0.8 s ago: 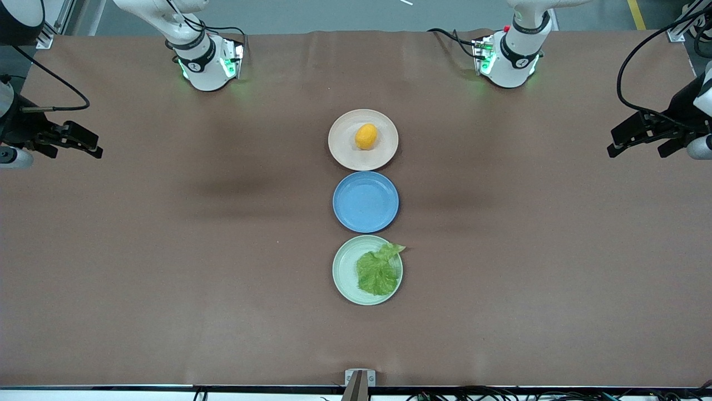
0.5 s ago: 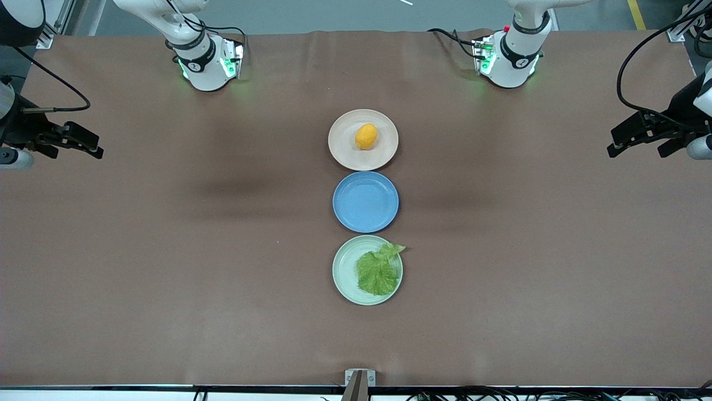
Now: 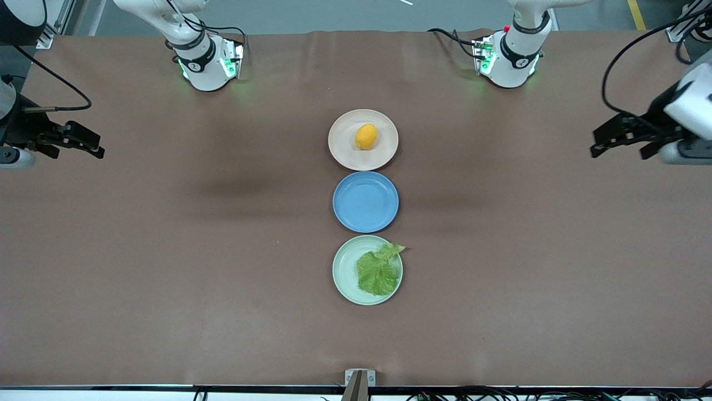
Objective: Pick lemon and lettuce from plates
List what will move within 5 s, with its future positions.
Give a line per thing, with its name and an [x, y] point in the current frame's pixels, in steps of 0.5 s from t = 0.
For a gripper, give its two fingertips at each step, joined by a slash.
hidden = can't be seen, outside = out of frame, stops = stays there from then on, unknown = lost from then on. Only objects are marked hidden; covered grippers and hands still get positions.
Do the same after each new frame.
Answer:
green lettuce leaf: [378, 271] [378, 271] [378, 271] [378, 271] [378, 271] [378, 271] [378, 271] [378, 274] [391, 274] [424, 260] [453, 243]
robot's left gripper: [591, 155]/[637, 156] [465, 187]/[503, 186] [392, 233]/[424, 226] [371, 264]/[399, 256] [375, 271]/[403, 264] [373, 268]/[395, 263] [374, 267]/[392, 263] [381, 267]/[385, 266] [385, 271]/[386, 271] [418, 264]/[419, 264] [477, 234]/[478, 234]
robot's right gripper: [59, 155]/[101, 155] [60, 155]/[102, 154] [61, 155]/[103, 155] [110, 178]/[148, 176] [223, 137]/[258, 146] [315, 111]/[344, 122] [334, 122]/[361, 134] [339, 118]/[366, 129] [353, 121]/[377, 132] [359, 117]/[384, 127] [356, 128]/[380, 137]

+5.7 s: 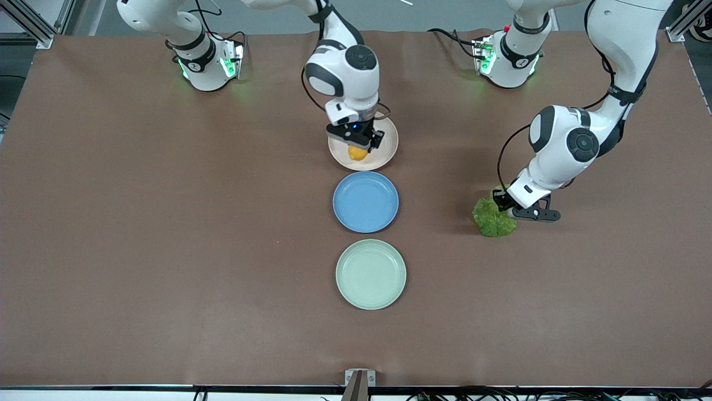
yellow lemon: [358, 148] [289, 181] [209, 210] [213, 217] [208, 223] stops
robot's left gripper: [501, 210]/[502, 210] [503, 208]/[508, 209] [521, 185]/[548, 189] [589, 147]/[633, 149] [613, 143]/[660, 143] [614, 144]/[660, 144] [613, 149]/[659, 148] [610, 148]/[657, 148] [613, 147]/[661, 146] [617, 142]/[666, 141] [616, 136]/[665, 136]
robot's right gripper: [352, 143]/[369, 150] [278, 176]/[299, 182] [196, 207]/[218, 209] [205, 212]/[225, 213] [199, 221]/[218, 222] [185, 223]/[215, 224] [124, 208]/[161, 208] [97, 200]/[137, 200] [80, 196]/[121, 197] [84, 171]/[124, 170] [80, 156]/[121, 155]

